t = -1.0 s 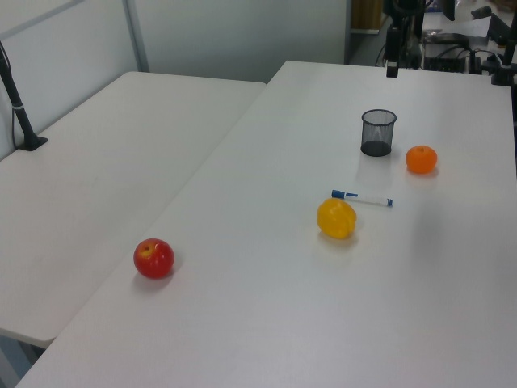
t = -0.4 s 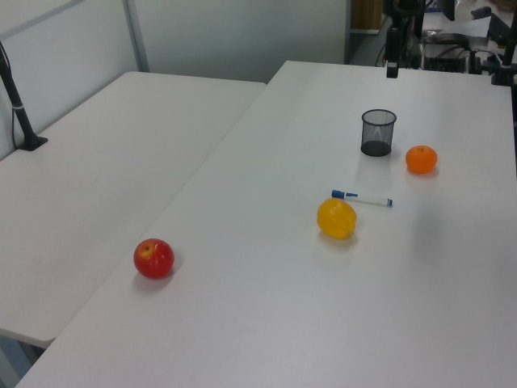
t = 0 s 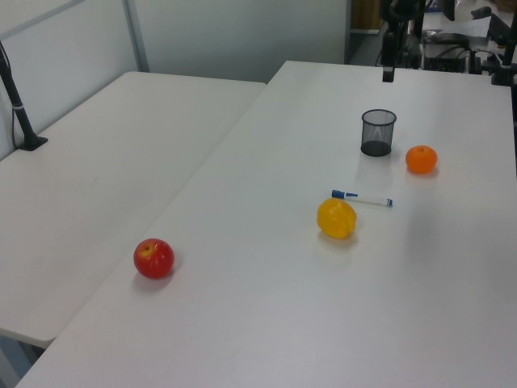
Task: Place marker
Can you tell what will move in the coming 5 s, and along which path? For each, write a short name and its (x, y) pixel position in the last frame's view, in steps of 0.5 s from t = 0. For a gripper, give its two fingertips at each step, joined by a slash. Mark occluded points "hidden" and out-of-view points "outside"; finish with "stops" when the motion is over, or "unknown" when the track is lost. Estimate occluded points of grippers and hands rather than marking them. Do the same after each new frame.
white marker with blue cap: (362, 198) (362, 198) (362, 198) (362, 198) (362, 198) (362, 198) (362, 198) (362, 198) (359, 194) (366, 160) (375, 127)
gripper: (395, 65)/(387, 82) (379, 97)/(372, 116) (375, 136)/(368, 155) (368, 165)/(360, 185) (357, 182)/(350, 199) (351, 193)/(347, 202) (347, 193)/(343, 201) (345, 194)/(343, 199) (342, 193)/(340, 196) (346, 160)/(344, 164) (356, 121)/(354, 125)

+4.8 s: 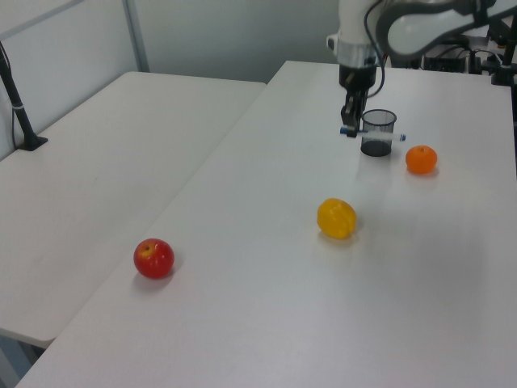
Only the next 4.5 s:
white marker with blue cap: (372, 134) (379, 114) (373, 92) (367, 75) (365, 82) (366, 97) (368, 109) (374, 123) stops
gripper: (353, 133)/(352, 137) (361, 111)/(358, 114) (362, 83)/(358, 85) (353, 63)/(349, 66) (353, 75)/(350, 77) (354, 92)/(350, 94) (355, 95)/(351, 98) (360, 89)/(346, 99) (359, 86)/(341, 98) (351, 92)/(335, 108)

